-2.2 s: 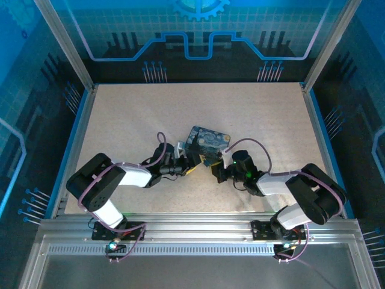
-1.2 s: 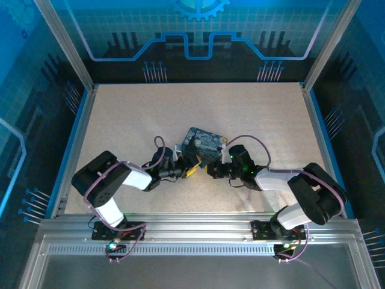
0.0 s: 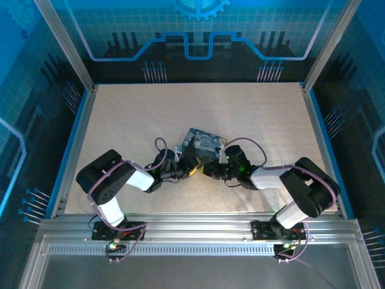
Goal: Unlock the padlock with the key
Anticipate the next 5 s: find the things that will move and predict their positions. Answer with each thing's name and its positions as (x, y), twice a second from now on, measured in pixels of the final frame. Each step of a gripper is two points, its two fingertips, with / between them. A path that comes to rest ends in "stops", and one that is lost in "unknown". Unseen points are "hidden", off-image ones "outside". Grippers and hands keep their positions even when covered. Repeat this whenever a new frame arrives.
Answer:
Starry Night tin box: (203, 147) (201, 146) (199, 147) (197, 148) (194, 150) stops
small blue padlock: (200, 166) (199, 166) (197, 166) (193, 166) (187, 166) hidden hidden hidden hidden hidden hidden
robot's left gripper: (197, 166)/(200, 163) (197, 165)/(198, 163) (195, 163)/(196, 162) (193, 163)/(194, 162) (188, 164)/(189, 163) (187, 166)/(188, 164) stops
robot's right gripper: (201, 170)/(202, 170) (200, 169)/(201, 170) (200, 167)/(206, 166) (203, 170)/(212, 161) (199, 178)/(205, 166) (193, 175)/(198, 164) (192, 174)/(196, 166) (192, 172)/(194, 167) (192, 169)/(192, 168) (192, 169)/(192, 168) (190, 171)/(190, 171)

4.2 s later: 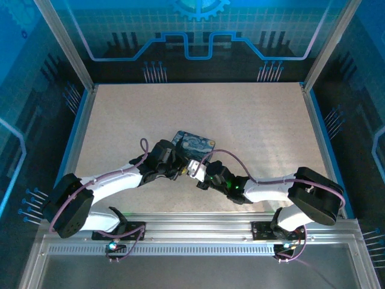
small silver key: hidden hidden hidden hidden hidden (195, 175) (197, 174) (193, 175) (185, 176) stops
robot's left gripper: (187, 166)/(188, 164) (186, 166)/(187, 165) (185, 168)/(186, 166) (185, 169)/(186, 168) (185, 171)/(189, 165) (179, 169)/(186, 160) (172, 168)/(181, 159) (170, 167)/(180, 159) (161, 162)/(173, 151) (167, 156)/(179, 147) (170, 159)/(180, 151)
robot's right gripper: (192, 169)/(193, 168) (190, 170)/(191, 169) (190, 171)/(190, 171) (190, 173)/(190, 173) (192, 174)/(192, 174) (196, 175)/(196, 175) (198, 175)/(198, 175) (198, 177)/(200, 177) (198, 174)/(205, 174) (197, 171)/(208, 169) (199, 166)/(212, 164)

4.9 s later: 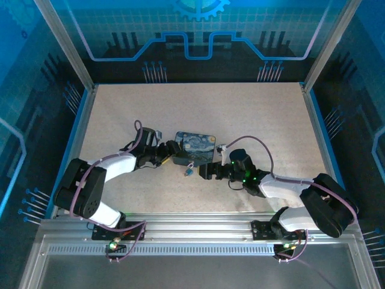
robot's left gripper: (169, 158)/(179, 150) (176, 165)/(186, 158) stops
robot's right gripper: (199, 167)/(211, 165) (201, 158)/(214, 156) (204, 160)/(215, 156) (195, 169)/(204, 166) (192, 167)/(201, 165) (191, 166)/(199, 164) (192, 166)/(197, 164) (194, 166)/(197, 165) (196, 166)/(197, 166) (198, 166)/(198, 166) (200, 165)/(200, 165)

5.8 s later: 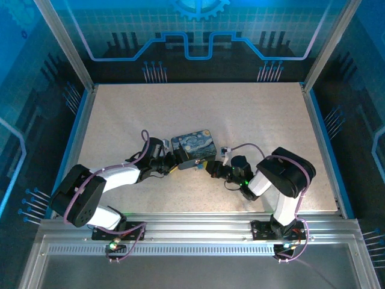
small blue padlock: (200, 165) (203, 163) (204, 167) (217, 187) stops
small silver key: (196, 169) (200, 169) (200, 171) (216, 193) (216, 197) (215, 197) (220, 196) stops
robot's left gripper: (177, 166)/(187, 159) (173, 168)/(185, 160) (163, 167)/(178, 159) (159, 167)/(176, 160) (158, 168)/(175, 160) (158, 167)/(174, 160) (157, 168)/(173, 160) (151, 162)/(168, 154) (129, 145)/(148, 138) (116, 142)/(138, 138) (119, 142)/(141, 140)
robot's right gripper: (205, 163)/(205, 163) (207, 162)/(207, 162) (208, 164)/(208, 164) (220, 182)/(220, 182) (217, 185)/(217, 185) (213, 184)/(214, 184) (214, 184)/(217, 183) (217, 172)/(222, 170) (232, 151)/(244, 149) (244, 141)/(263, 141) (251, 143)/(271, 142)

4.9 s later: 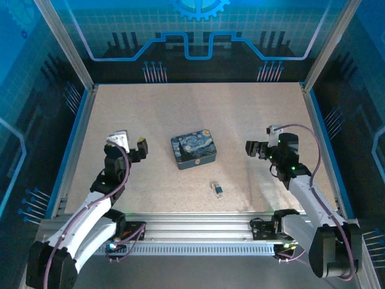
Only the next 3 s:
robot's left gripper: (117, 142)/(140, 139) (120, 141)/(142, 140) (118, 143)/(139, 141) (116, 140)/(136, 138) (120, 137)/(141, 137) (126, 139)/(145, 139) (128, 133)/(147, 134)
robot's right gripper: (250, 142)/(270, 141) (252, 142)/(272, 141) (248, 140)/(267, 137) (246, 134)/(266, 130) stops

